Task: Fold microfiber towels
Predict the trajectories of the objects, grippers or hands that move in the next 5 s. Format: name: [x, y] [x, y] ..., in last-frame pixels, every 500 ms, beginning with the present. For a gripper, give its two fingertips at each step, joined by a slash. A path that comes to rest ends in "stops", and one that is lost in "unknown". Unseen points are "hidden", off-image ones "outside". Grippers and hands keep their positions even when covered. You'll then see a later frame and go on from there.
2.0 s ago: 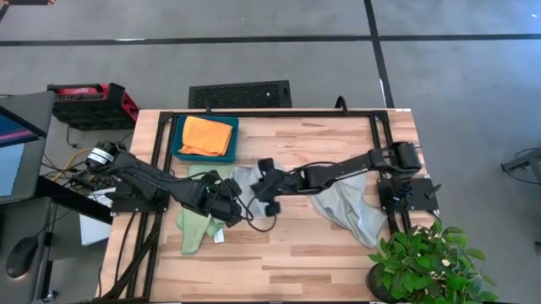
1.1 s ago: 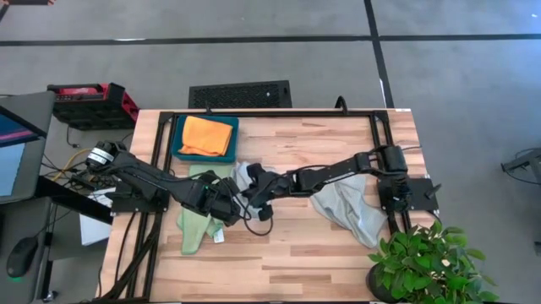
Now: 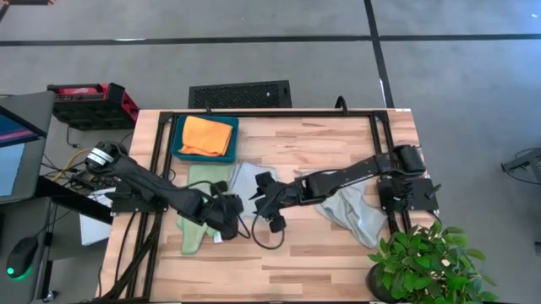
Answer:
folded light gray towel: [252, 190] [252, 190] [252, 190] [252, 190] [252, 190] [252, 190] [253, 187] [254, 176] [246, 152] [230, 138] [216, 135]
robot's left gripper: [238, 205]/[240, 213] [241, 210]/[242, 218] [242, 212]/[242, 219] [244, 214]/[244, 221] [244, 213]/[244, 215] [247, 216]/[247, 216] [254, 201]/[254, 201] [257, 171]/[257, 171] [247, 138]/[247, 138] [221, 118]/[221, 118] [197, 114]/[197, 114]
robot's right gripper: [254, 213]/[250, 200] [258, 223]/[253, 210] [258, 223]/[253, 210] [259, 223]/[254, 209] [259, 223]/[255, 209] [262, 220]/[258, 207] [275, 209]/[271, 195] [288, 213]/[283, 200] stops

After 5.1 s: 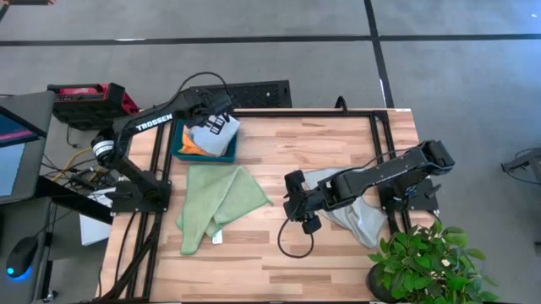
robot's left gripper: [196, 115]/[196, 115] [197, 117]/[198, 118] [194, 117]/[199, 120] [221, 127]/[225, 133] [220, 123]/[223, 128] [200, 118]/[203, 124] [195, 110]/[196, 116] [224, 133]/[226, 139] [214, 128]/[216, 135] [201, 121]/[203, 127] [194, 118]/[195, 125]
robot's right gripper: [289, 210]/[285, 197] [289, 210]/[284, 197] [289, 210]/[284, 197] [288, 207]/[284, 194] [288, 204]/[283, 191] [287, 203]/[283, 190] [287, 200]/[283, 186] stops

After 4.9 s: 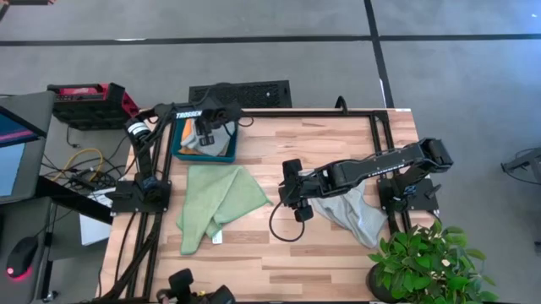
robot's left gripper: [195, 119]/[196, 125] [191, 123]/[192, 130] [187, 108]/[189, 114] [211, 125]/[214, 132] [216, 167]/[217, 174] [212, 189]/[215, 196] [210, 196]/[213, 204] [210, 197]/[214, 205] [229, 213]/[232, 221] [242, 195]/[245, 203] [247, 183]/[251, 190]
robot's right gripper: [283, 198]/[280, 185] [283, 198]/[280, 185] [283, 194]/[280, 180] [283, 189]/[281, 176] [285, 204]/[280, 192] [268, 205]/[263, 193] [266, 201]/[263, 190] [269, 201]/[268, 197] [269, 197]/[268, 197] [259, 183]/[259, 182] [255, 172]/[255, 172]

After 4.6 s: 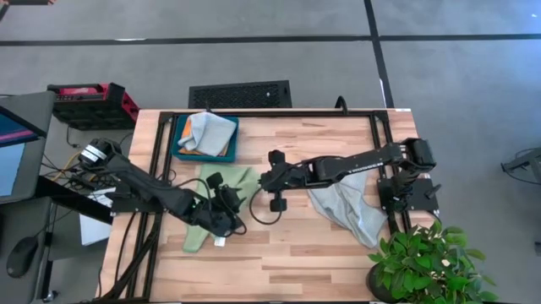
green towel: [219, 200] [220, 199] [221, 198] [221, 198] [221, 198] [230, 197] [238, 196] [241, 197] [242, 197] [244, 196] [246, 195]
robot's left gripper: [243, 190]/[246, 197] [247, 183]/[251, 190] [248, 174]/[253, 181] [244, 171]/[249, 177] [236, 184]/[241, 190] [235, 201]/[240, 207] [236, 206]/[240, 213] [225, 225]/[226, 233] [232, 245]/[233, 253] [228, 239]/[229, 247] [224, 240]/[224, 242]
robot's right gripper: [259, 182]/[259, 182] [255, 170]/[255, 170] [253, 166]/[254, 166] [255, 163]/[255, 163] [253, 164]/[253, 164] [255, 158]/[256, 157] [257, 155]/[257, 154] [265, 162]/[265, 162] [263, 158]/[263, 157] [262, 157]/[262, 156] [266, 159]/[267, 158]

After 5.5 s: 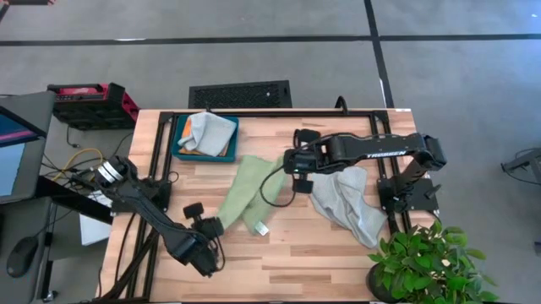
green towel: [254, 193] [265, 197] stops
robot's left gripper: [211, 225]/[211, 225] [197, 213]/[197, 213] [199, 214]/[200, 216] [195, 214]/[197, 218] [196, 215]/[198, 219] [198, 215]/[200, 219] [201, 216]/[203, 220] stops
robot's right gripper: [295, 160]/[296, 159] [307, 157]/[307, 157] [305, 160]/[306, 159] [305, 162]/[305, 160] [304, 162]/[305, 155] [302, 180]/[302, 172] [291, 216]/[290, 208] [296, 224]/[294, 217] [294, 226]/[292, 219] [293, 228]/[291, 221] [294, 222]/[293, 219]

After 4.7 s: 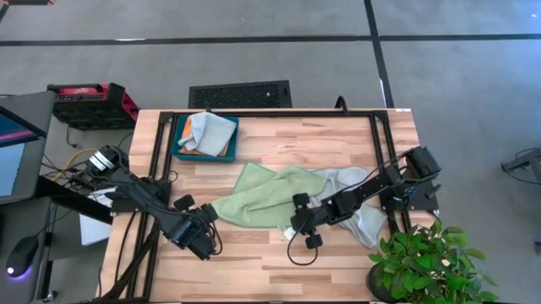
green towel: [266, 198] [266, 198] [268, 198] [268, 198] [268, 198] [268, 198] [268, 197] [267, 197] [266, 195] [265, 189] [265, 182]
robot's left gripper: [202, 218]/[204, 222] [202, 218]/[204, 222] [209, 216]/[211, 221] [206, 206]/[208, 211] [206, 211]/[207, 216] [203, 206]/[205, 210] [201, 208]/[202, 212] [198, 204]/[199, 208] [197, 205]/[197, 206] [202, 194]/[202, 194] [214, 168]/[214, 168]
robot's right gripper: [293, 227]/[292, 220] [294, 220]/[294, 220] [293, 220]/[293, 220] [293, 220]/[293, 220] [292, 220]/[292, 220] [292, 220]/[292, 220] [292, 220]/[292, 220] [292, 220]/[292, 220] [292, 216]/[292, 216] [298, 188]/[298, 188] [310, 153]/[310, 153]

